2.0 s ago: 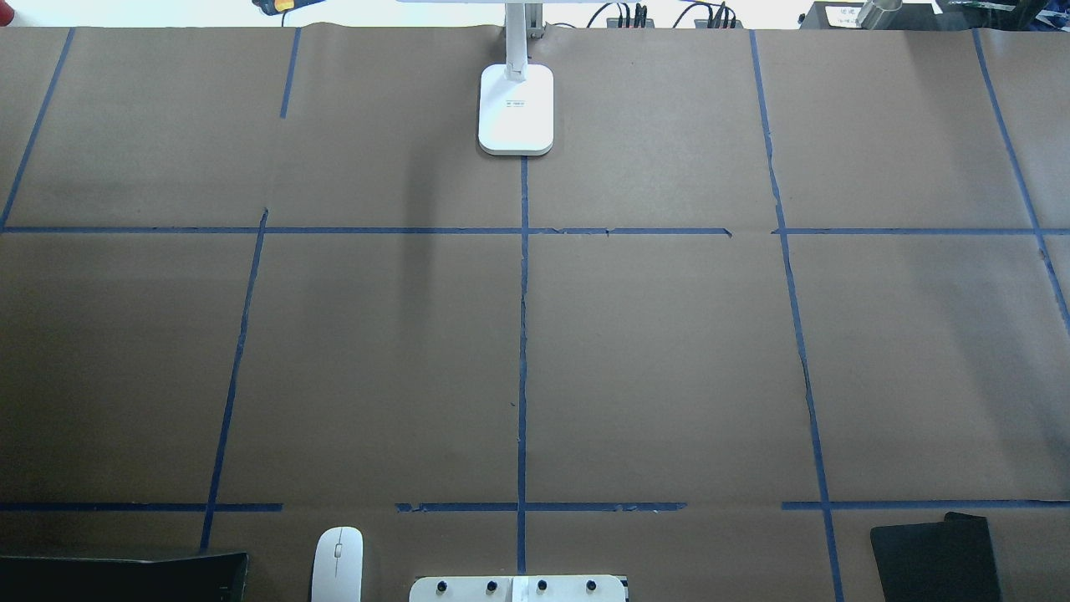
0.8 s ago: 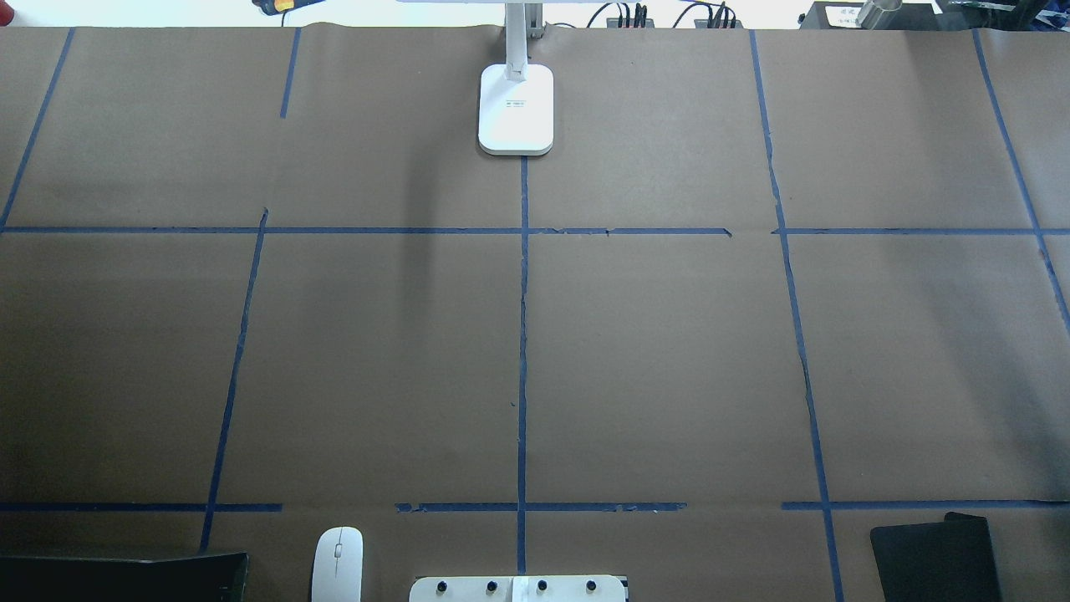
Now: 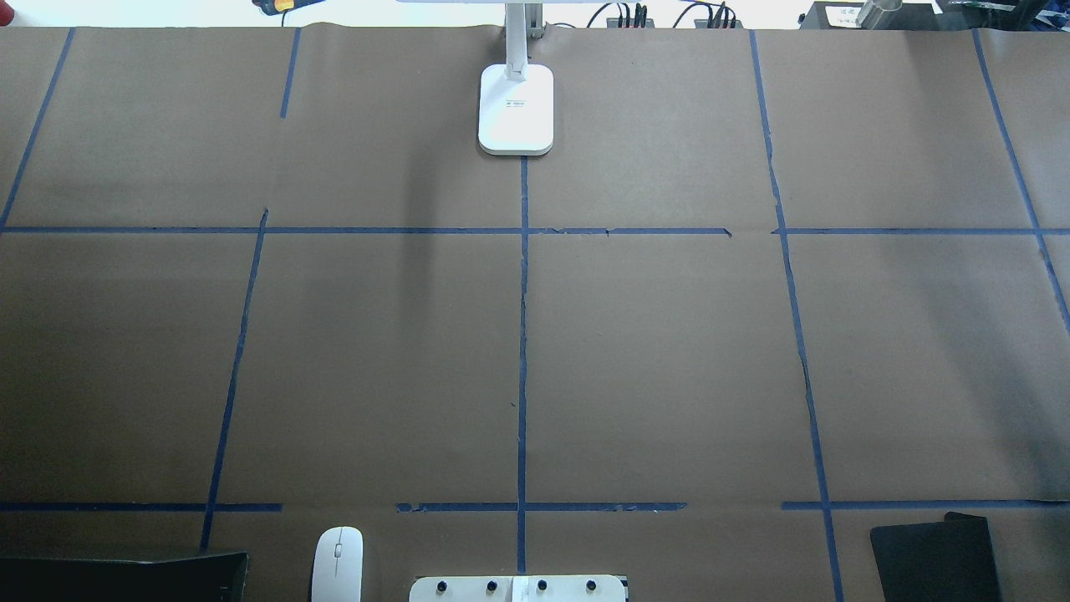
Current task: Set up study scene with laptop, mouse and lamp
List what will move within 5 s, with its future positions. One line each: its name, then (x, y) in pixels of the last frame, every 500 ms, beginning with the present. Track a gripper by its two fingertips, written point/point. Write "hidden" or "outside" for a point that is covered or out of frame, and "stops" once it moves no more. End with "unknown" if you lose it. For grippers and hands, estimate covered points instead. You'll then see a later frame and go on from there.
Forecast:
robot's left gripper: outside outside outside outside (37, 406)/(14, 485) (31, 470)/outside (15, 477)/outside (17, 485)/outside (22, 493)/outside (23, 508)/outside (22, 525)/(12, 549)

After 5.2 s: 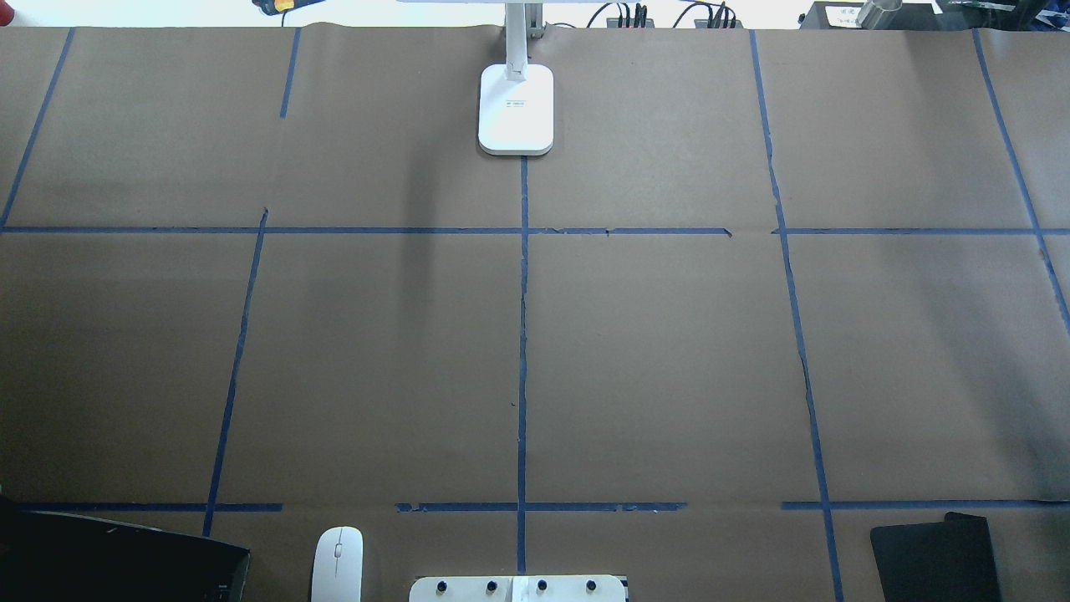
open grey laptop: (114, 569) (117, 554) (120, 530) (131, 517) (164, 477) (216, 402) (287, 318) (365, 259) (427, 237) (434, 230) (442, 223)
robot's left gripper: (26, 524)/(17, 546) (37, 498)/(31, 512) (25, 464)/(25, 466) (44, 444)/(44, 445) (99, 379)/(99, 381) (143, 299)/(143, 301) (233, 211)/(233, 212) (323, 152)/(322, 153) (419, 127)/(419, 128) (433, 117)/(433, 119) (390, 108)/(389, 128)

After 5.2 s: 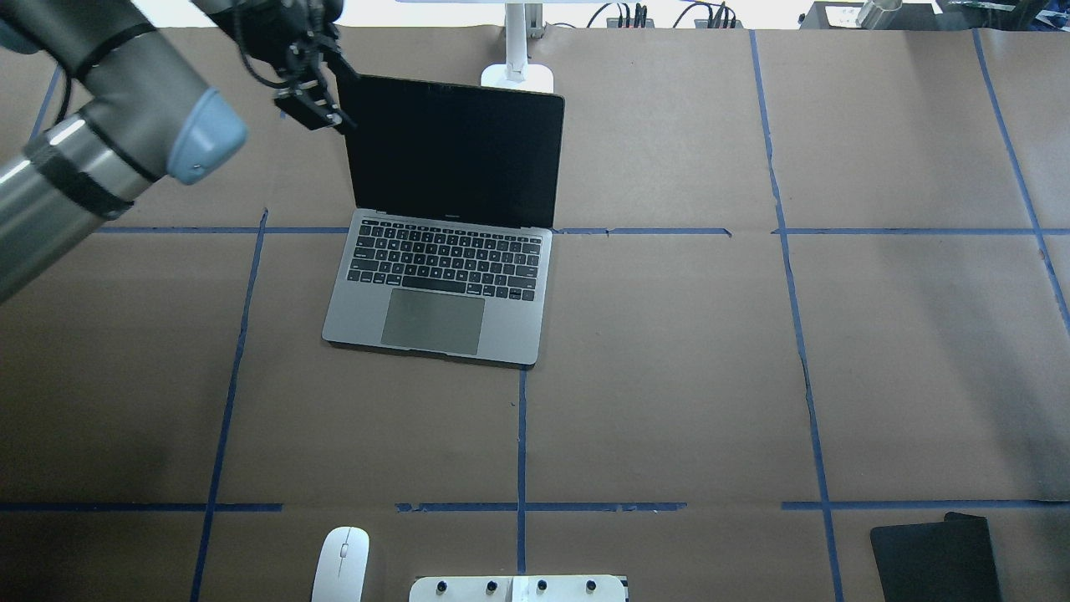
robot's left gripper: (349, 99)/(347, 138) (194, 130)/(206, 187) (4, 188)/(48, 224) outside outside stops
robot's right gripper: outside outside outside outside (1068, 318)/outside (1030, 391)/outside (983, 436)/(1041, 443) (988, 480)/(1041, 483) (1008, 512)/(1058, 512) (998, 531)/(1048, 531) (975, 543)/(1027, 543)

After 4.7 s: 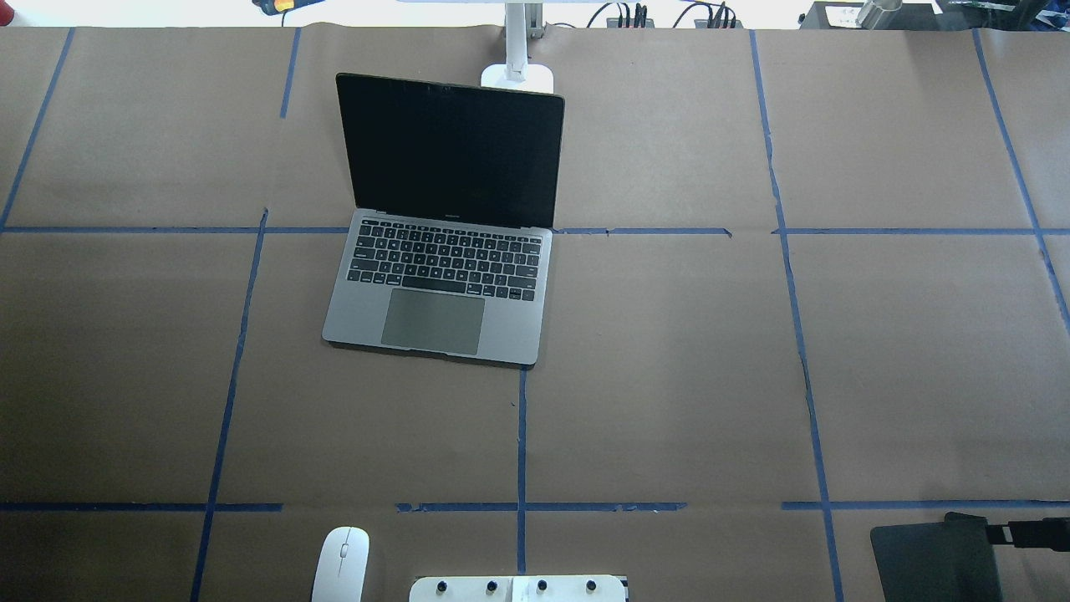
black mouse pad: (936, 565) (936, 565) (935, 566) (923, 564) (866, 522) (788, 460) (671, 374) (594, 303) (605, 282) stops
robot's right gripper: (991, 535)/(1042, 535) (968, 548)/(1019, 547) (968, 552)/(995, 551) (967, 549)/(968, 549) (912, 497)/(913, 497) (826, 423)/(827, 423) (705, 337)/(705, 338) (634, 275)/(635, 275) (645, 247)/(646, 248) (637, 244)/(655, 250) (649, 234)/(699, 250)

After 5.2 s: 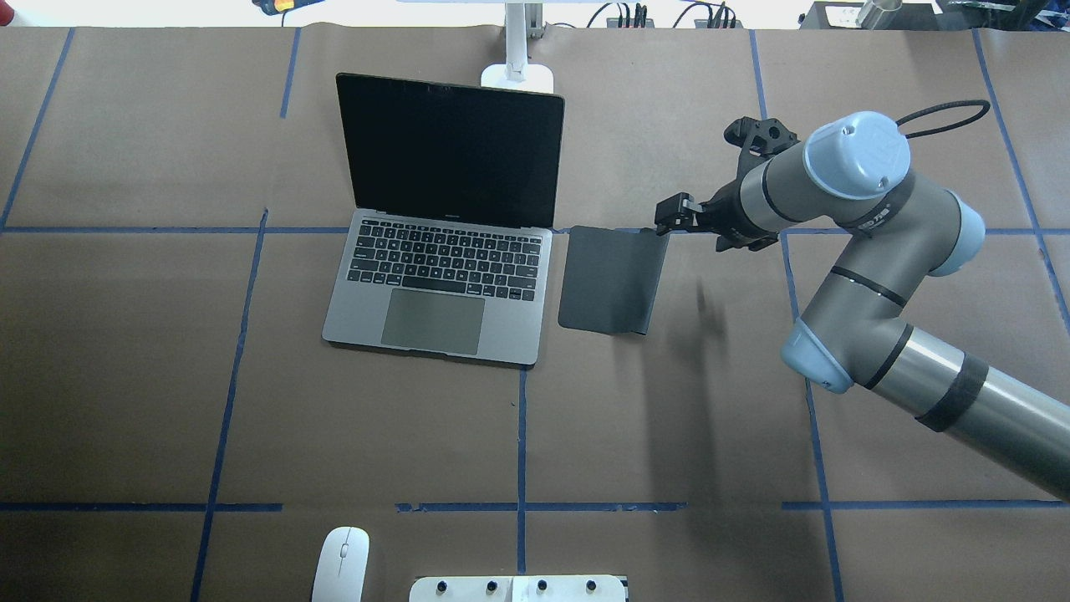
robot's left gripper: outside outside outside/(46, 260) (125, 331)/(194, 351) (228, 456)/(300, 471) (280, 549)/(352, 561) (285, 568)/(357, 581) (308, 571)/(377, 580) (317, 572)/(384, 579) (326, 572)/(373, 578) (328, 572)/(372, 577)
robot's right gripper: (663, 231)/(718, 245) (735, 219)/(799, 217) (899, 205)/(964, 187) outside outside stops

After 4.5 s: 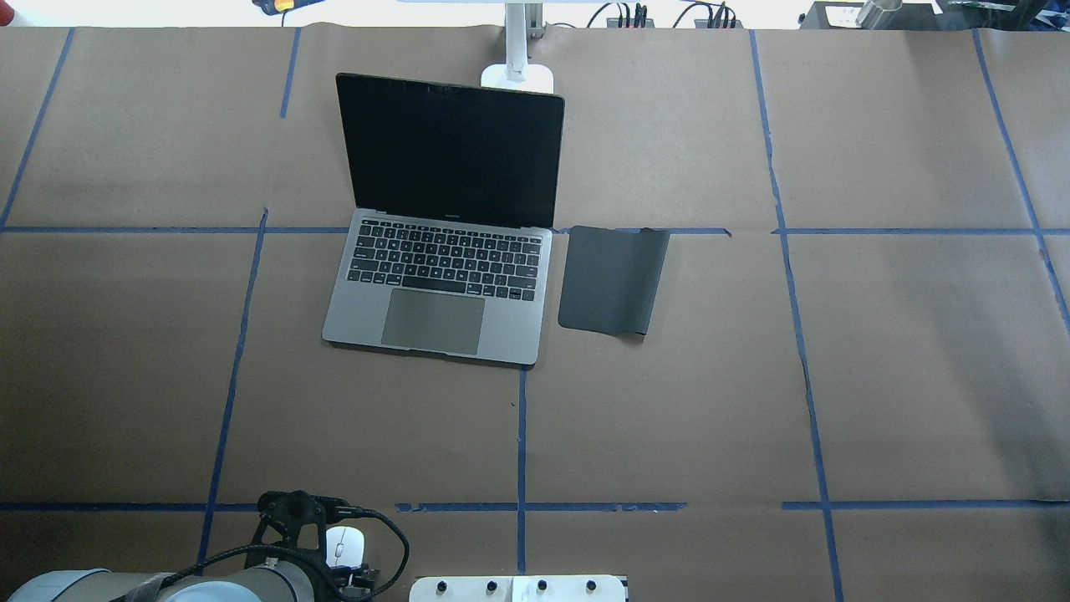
white computer mouse: (341, 567) (341, 567) (351, 540) (382, 494) (457, 408) (541, 336) (613, 283) (633, 264) stops
robot's left gripper: (326, 572)/(373, 578) (329, 572)/(372, 577) (332, 558)/(376, 562) (363, 492)/(408, 500) (441, 402)/(486, 409) (531, 322)/(574, 327) (601, 272)/(641, 275) (621, 257)/(660, 257) (611, 260)/(671, 260) (587, 248)/(648, 246) (468, 263)/(530, 269)

